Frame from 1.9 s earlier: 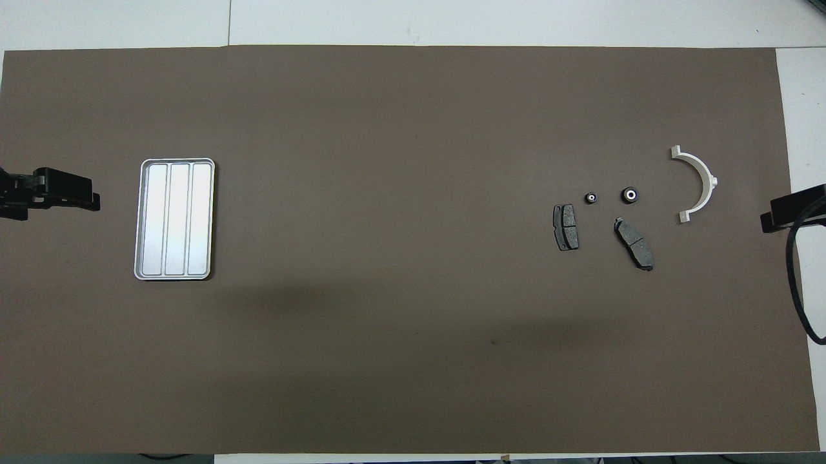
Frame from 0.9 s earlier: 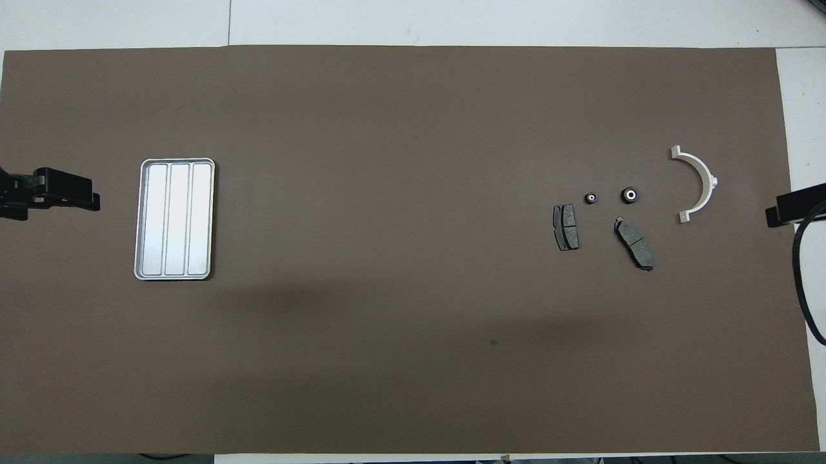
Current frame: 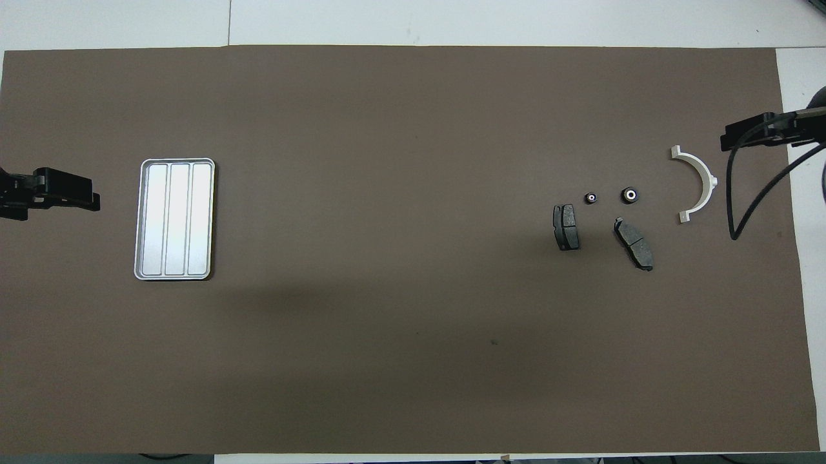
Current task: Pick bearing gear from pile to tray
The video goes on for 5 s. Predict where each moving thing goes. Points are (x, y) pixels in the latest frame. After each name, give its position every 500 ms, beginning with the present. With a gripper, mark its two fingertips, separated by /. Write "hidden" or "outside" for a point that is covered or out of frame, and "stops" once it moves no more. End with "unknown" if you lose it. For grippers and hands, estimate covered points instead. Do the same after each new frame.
larger black bearing gear: (630, 196) (630, 196) (630, 196) (630, 196) (630, 196) hidden hidden hidden hidden (634, 164) hidden
robot's right gripper: (795, 138)/(728, 143) (719, 121)/(663, 128) (685, 147)/(635, 154) (666, 162)/(622, 168) (658, 174)/(616, 179) (651, 188)/(610, 193) (642, 192)/(610, 196) (633, 193)/(617, 195) (642, 184)/(624, 186) (627, 153)/(606, 155) (496, 182)/(474, 186)

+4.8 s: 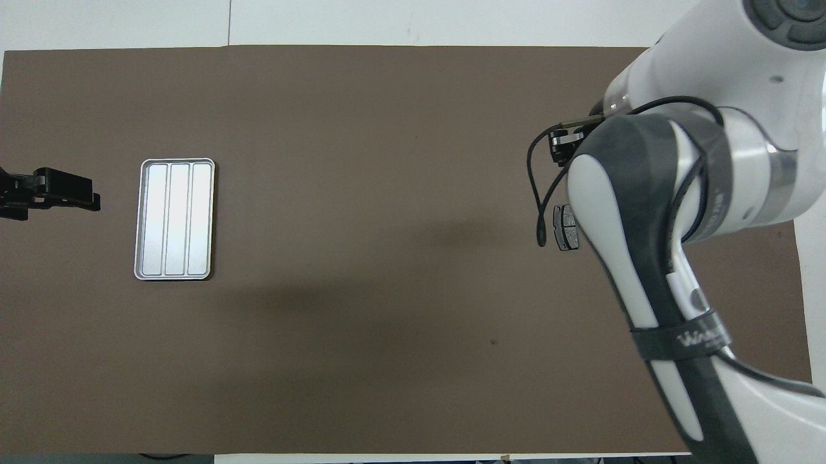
robot's left gripper: (91, 201)/(23, 210) (90, 206)/(22, 216) (88, 208)/(21, 222) (102, 220)/(38, 238) (102, 225)/(38, 244) (102, 225)/(38, 244) (102, 225)/(38, 244) (132, 217)/(70, 240) (240, 202)/(190, 231) (348, 210)/(306, 237) (385, 207)/(348, 232)
robot's right gripper: (552, 165)/(530, 168) (422, 217)/(400, 224) (393, 215)/(373, 221) (388, 221)/(370, 226) (384, 226)/(367, 231) (397, 233)/(381, 236) (403, 235)/(378, 240) (410, 234)/(367, 244) (501, 173)/(444, 176) (702, 128)/(641, 130) (760, 137)/(704, 138)

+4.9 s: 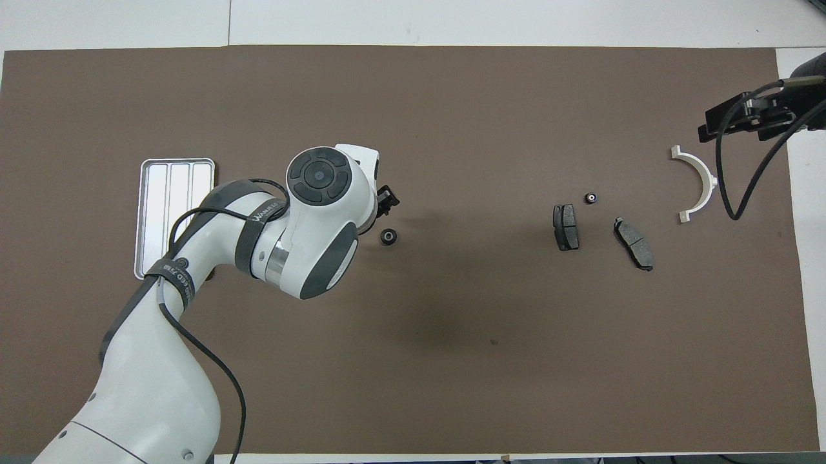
larger black bearing gear: (388, 237) hidden hidden hidden hidden hidden hidden (263, 216) (195, 220) (180, 229) (177, 236)
robot's left gripper: (383, 207)/(346, 233) (397, 217)/(365, 237) (401, 225)/(372, 242) (400, 227)/(373, 243) (395, 228)/(378, 238) (393, 231)/(379, 239) (363, 220)/(349, 229) (273, 207)/(255, 216) (189, 216)/(170, 222) (191, 230)/(174, 235) (180, 231)/(164, 236)
robot's right gripper: (762, 135)/(706, 136) (709, 174)/(660, 176) (657, 158)/(615, 161) (627, 157)/(586, 163) (606, 171)/(573, 176) (602, 195)/(571, 200) (606, 199)/(577, 204) (603, 201)/(580, 205) (603, 201)/(580, 206) (606, 201)/(583, 206) (599, 202)/(589, 204)

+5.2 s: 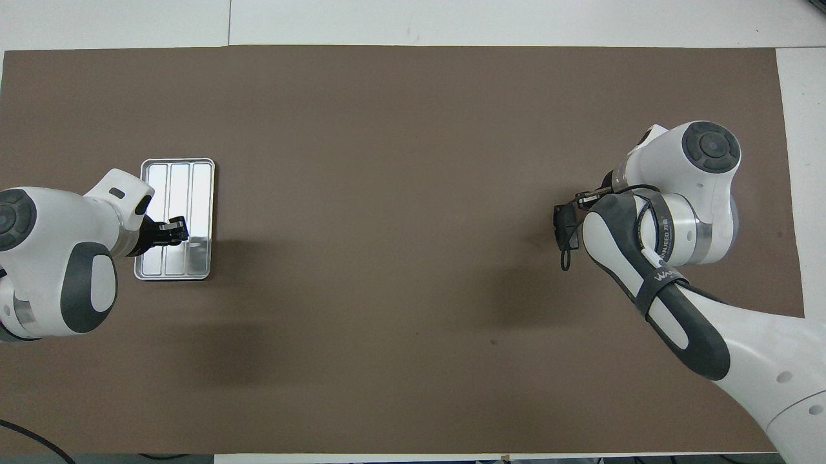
robot's left gripper: (184, 236)/(168, 241) (187, 241)/(171, 246) (188, 239)/(172, 244) (192, 238)/(168, 245) (190, 223)/(154, 235) (194, 209)/(157, 223) (199, 208)/(162, 223) (190, 201)/(150, 217) (208, 196)/(168, 214) (249, 193)/(213, 213) (290, 194)/(257, 216)
robot's right gripper: (599, 202)/(589, 204) (597, 200)/(587, 202) (543, 187)/(532, 189) (469, 193)/(457, 196) (411, 217)/(399, 220) (399, 222)/(388, 225) (389, 228)/(379, 231) (394, 238)/(384, 240) (399, 239)/(374, 244) (404, 233)/(367, 241) (450, 182)/(412, 184)

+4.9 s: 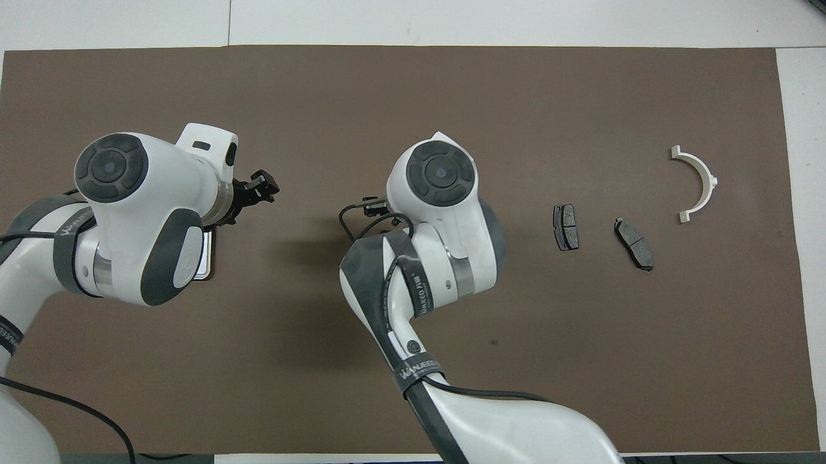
smaller black bearing gear: hidden (385, 236) (385, 236) hidden hidden hidden hidden (257, 195) (211, 195) (176, 197) (170, 198)
robot's left gripper: (273, 193)/(239, 214) (353, 199)/(321, 221) (388, 203)/(360, 221) (396, 217)/(372, 232) (396, 222)/(372, 237) (392, 227)/(377, 237) (384, 229)/(374, 235) (316, 198)/(306, 204) (214, 186)/(203, 191) (182, 193)/(171, 197) (172, 194)/(161, 198)
robot's right gripper: (433, 196)/(396, 199) (536, 143)/(491, 140) (698, 123)/(645, 125) (785, 147)/(725, 150) (802, 189)/(731, 189) (822, 194)/(748, 194) (823, 194)/(749, 194) (823, 194)/(749, 194) (825, 194)/(751, 194) outside/(757, 198) outside/(760, 200)

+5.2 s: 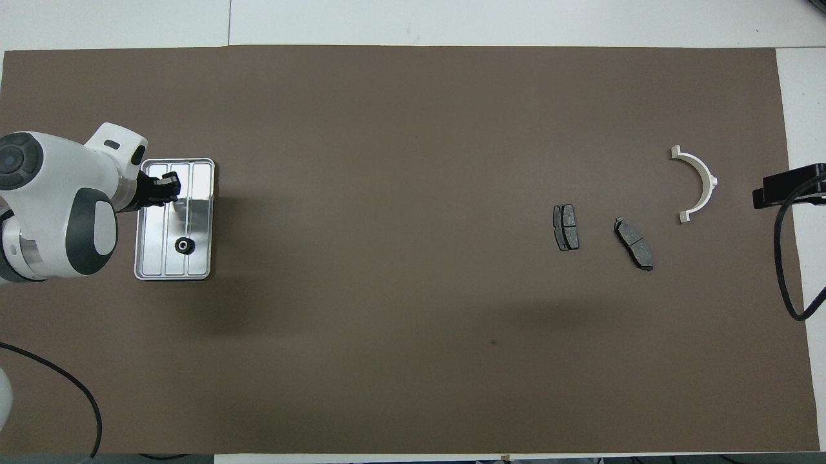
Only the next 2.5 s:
robot's left gripper: (176, 198)/(165, 202) (186, 192)/(150, 206) (156, 187)/(107, 206) (102, 216)/(40, 236) (89, 231)/(24, 247) (98, 198)/(34, 213)

